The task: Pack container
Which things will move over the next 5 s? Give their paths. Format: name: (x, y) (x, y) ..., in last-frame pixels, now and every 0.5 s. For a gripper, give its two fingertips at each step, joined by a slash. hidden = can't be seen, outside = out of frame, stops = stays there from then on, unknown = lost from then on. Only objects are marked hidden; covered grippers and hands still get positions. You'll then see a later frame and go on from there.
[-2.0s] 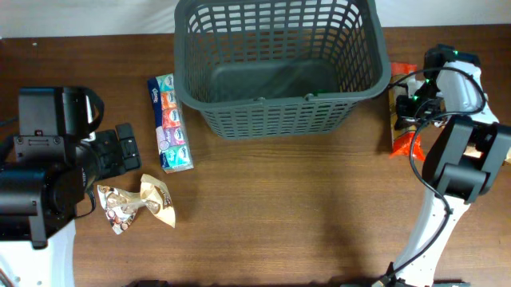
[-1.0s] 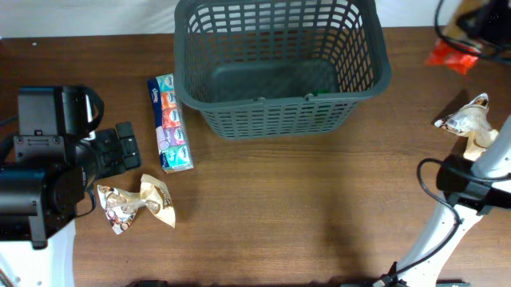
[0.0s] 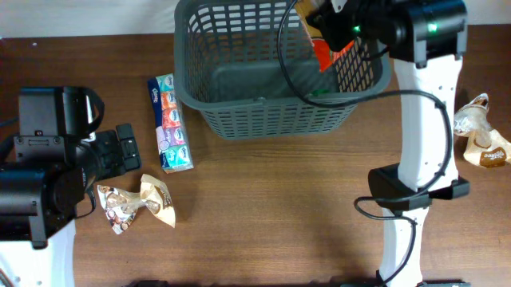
orange-ended spaghetti pack: (310, 18) (291, 30) (283, 43) (278, 57) (273, 77) (271, 85) stops
robot's left gripper: (70, 158)/(128, 144) (70, 160)/(128, 145) (70, 161)/(129, 146) (70, 161)/(129, 146) (70, 161)/(129, 147) (70, 161)/(129, 147) (69, 154)/(128, 139) (69, 154)/(128, 139) (69, 154)/(128, 139) (69, 153)/(128, 138) (69, 146)/(127, 131)
robot's right gripper: (312, 16)/(314, 14) (301, 42)/(302, 40) (296, 65)/(298, 64) (286, 77)/(303, 59) (288, 29)/(322, 9) outside outside outside outside (506, 102)/outside (502, 103)/outside

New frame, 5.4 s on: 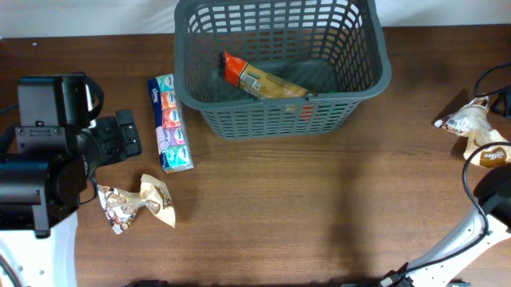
crumpled beige snack bag: (477, 132) (477, 132) (477, 132) (475, 132) (477, 133) (478, 133) (489, 97) (490, 29) (354, 12) (289, 36) (279, 77)
robot's right gripper: (494, 111)/outside (487, 125)/outside (467, 142)/(501, 139) (463, 148)/(497, 145) (466, 151)/(489, 148) (477, 148)/(478, 148) (485, 105)/(485, 105) (483, 12)/(483, 12) outside (294, 36)/(297, 32) (285, 69)/(307, 37)

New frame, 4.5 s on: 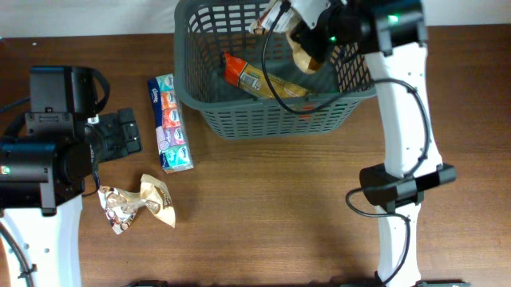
crumpled beige snack bag: (289, 36) (279, 77) stops
robot's left gripper: (71, 144)/(128, 130) (71, 145)/(128, 131) (71, 145)/(128, 131) (71, 145)/(128, 131) (94, 118)/(146, 107) (98, 116)/(141, 104) (130, 114)/(169, 107) (153, 120)/(189, 115) (159, 124)/(194, 118) (163, 132)/(196, 126) (176, 129)/(183, 127)
robot's right gripper: (294, 36)/(297, 32) (285, 69)/(307, 37) (325, 24)/outside (509, 34)/outside outside (506, 92)/outside stops

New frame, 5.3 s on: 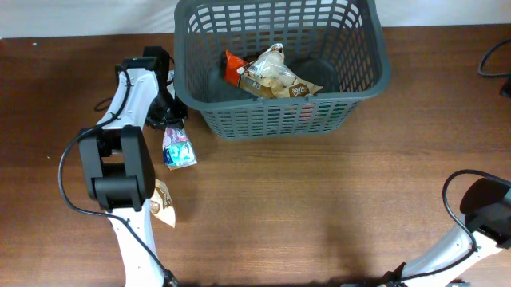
multicoloured tissue pack: (172, 120) (119, 90) (121, 35) (225, 18) (259, 24) (269, 41) (266, 75) (262, 82) stops
robot's left gripper: (176, 127)/(180, 126) (124, 96)/(127, 94) outside outside (274, 2)/(277, 6) (273, 44)/(276, 47) (262, 46)/(285, 72) (258, 33)/(284, 60) outside/(243, 29) (130, 35)/(180, 37) (101, 43)/(153, 24)

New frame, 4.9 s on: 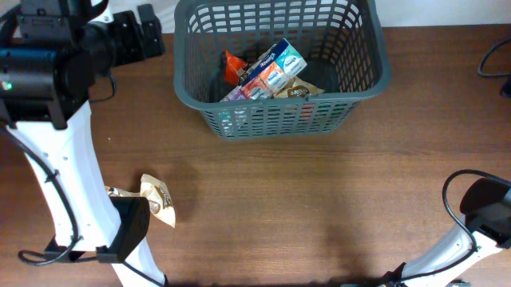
crumpled beige snack bag: (137, 203) (137, 203) (137, 203) (137, 203) (137, 203) (137, 203) (137, 203) (137, 204) (138, 205) (136, 200) (120, 174)
robot's left gripper: (105, 40)/(158, 26) (84, 67)/(126, 32) (81, 118)/(110, 77) (88, 183)/(109, 137) (109, 228)/(121, 182) (126, 227)/(125, 184) (133, 223)/(133, 183) (135, 225)/(136, 187) (136, 229)/(140, 192) (136, 216)/(139, 198) (129, 183)/(129, 181)

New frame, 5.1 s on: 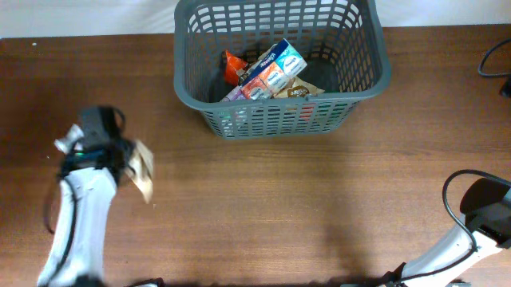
crumpled beige snack bag: (117, 168) (155, 91) (192, 14) (238, 48) (220, 82) stops
robot's left gripper: (116, 158)/(116, 157) (48, 26)/(50, 24) outside (246, 34)/(254, 32) (219, 38)/(257, 31) (148, 39)/(206, 47) (110, 166)/(169, 174) (102, 230)/(157, 230) (79, 278)/(133, 278) (82, 272)/(135, 274) (104, 215)/(159, 221)

